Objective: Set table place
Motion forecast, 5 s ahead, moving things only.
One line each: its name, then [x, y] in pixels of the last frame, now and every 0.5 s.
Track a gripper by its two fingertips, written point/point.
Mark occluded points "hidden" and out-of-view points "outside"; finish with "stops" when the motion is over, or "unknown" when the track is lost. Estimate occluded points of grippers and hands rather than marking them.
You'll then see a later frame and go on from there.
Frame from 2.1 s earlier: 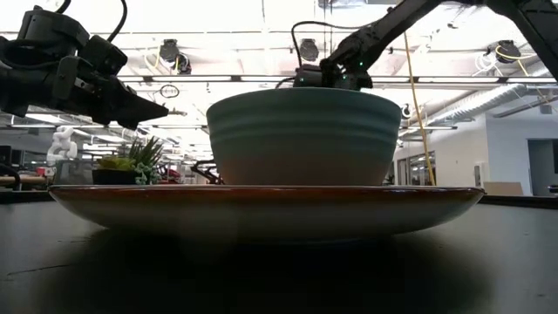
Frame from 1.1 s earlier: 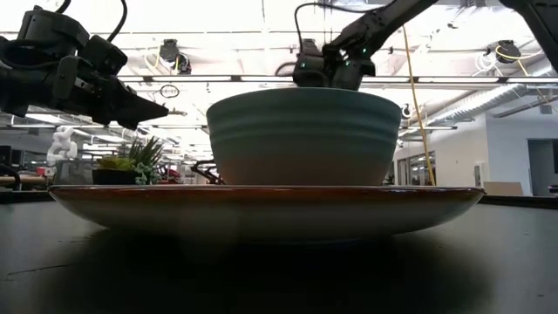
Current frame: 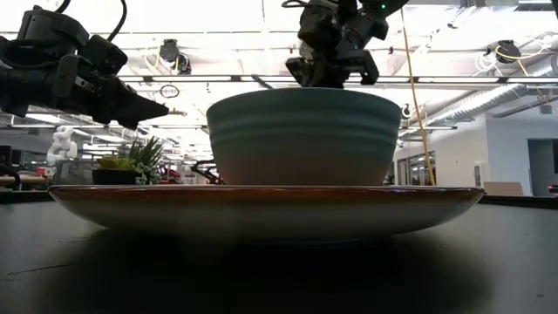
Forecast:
teal ribbed bowl: [303, 142] [303, 142] [303, 142] [303, 142] [303, 142] [303, 142] [303, 142] [304, 141] [305, 137] [304, 135] [296, 127]
slim grey utensil: [295, 103] [263, 101] [242, 85] [224, 92] [208, 106] [199, 122] [196, 132] [192, 140] [185, 144] [202, 166] hidden
right gripper: [307, 115]/[311, 116] [276, 113]/[281, 114] [245, 89]/[249, 92] [229, 99]/[233, 102] [214, 114]/[219, 117] [204, 129]/[208, 132] [194, 134]/[198, 138] [187, 141]/[192, 145] [195, 154]/[200, 158] [211, 172]/[215, 175] [200, 178]/[204, 180]

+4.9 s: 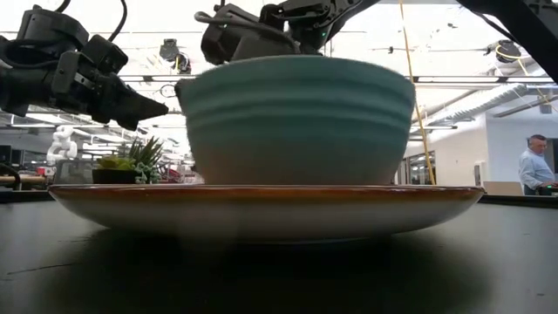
teal ribbed bowl: [297, 127] [293, 126] [295, 121] [297, 116] stops
right gripper: [201, 177]/[205, 180] [197, 181]/[201, 183] [187, 183]/[192, 184] [177, 184]/[182, 185] [174, 184]/[178, 186] [175, 186]/[179, 188] [177, 190]/[181, 192] stops

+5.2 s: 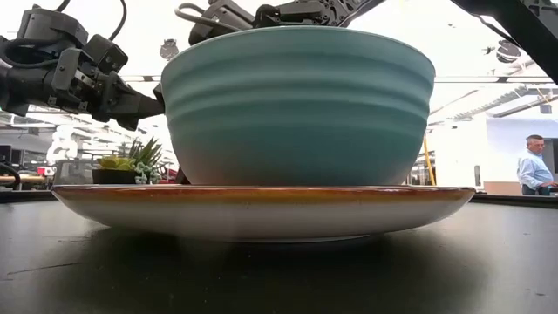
right gripper: [173, 188]/[183, 192] [175, 190]/[189, 192] [175, 189]/[193, 192] [175, 188]/[195, 191] [181, 179]/[201, 183] [192, 160]/[213, 164] [220, 117]/[241, 122] [279, 57]/[298, 61] outside [391, 40]/[398, 39] [395, 64]/[401, 65]

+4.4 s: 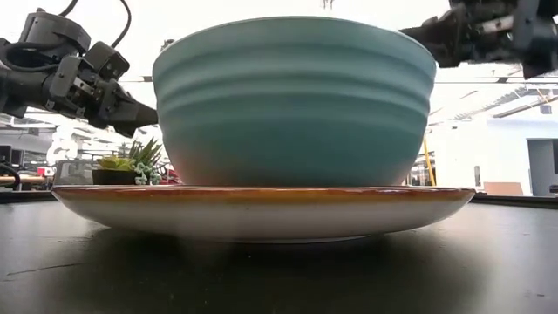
left gripper: [167, 117]/[166, 120] [172, 111]/[166, 114] [176, 104]/[166, 108] [192, 87]/[175, 96] [211, 67]/[186, 82] [236, 65]/[211, 78] [259, 72]/[238, 83] [269, 88]/[250, 97] [272, 109]/[253, 115] [271, 119]/[255, 125] [268, 126]/[257, 129]
right gripper: [391, 35]/[398, 33] [395, 59]/[401, 60] [399, 84]/[404, 87] [400, 91]/[404, 94] stops

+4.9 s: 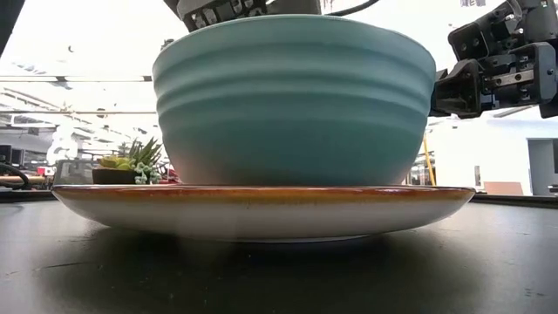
teal ribbed bowl: [294, 109] [284, 109] [275, 108] [273, 114] [276, 123] [280, 129] [285, 135] stops
left gripper: [269, 126]/[257, 129] [267, 126]/[259, 129] [266, 127]/[260, 129] [266, 133]/[262, 135] [268, 142]/[263, 144] [271, 148]/[263, 149] [274, 153]/[263, 155] [254, 132]/[244, 134] [219, 95]/[212, 96] [207, 82]/[203, 84] [204, 89]/[200, 92]
right gripper: [400, 95]/[403, 99] [400, 95]/[403, 99] [400, 95]/[403, 99] [400, 95]/[403, 99] [400, 95]/[403, 99] [400, 95]/[403, 99] [400, 95]/[403, 99] [400, 95]/[403, 98] [399, 94]/[402, 98] [384, 102]/[388, 105] [360, 114]/[367, 117]

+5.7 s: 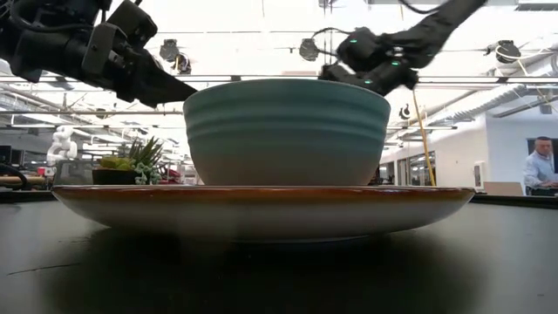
right gripper: [314, 133]/[326, 136] [292, 140]/[306, 143] [286, 135]/[300, 138] [281, 137]/[294, 140] [270, 152]/[284, 156] [260, 160]/[274, 163] [259, 170]/[273, 172] [258, 182]/[272, 184] [258, 190]/[267, 191] [258, 189]/[263, 190] [256, 186]/[261, 187]

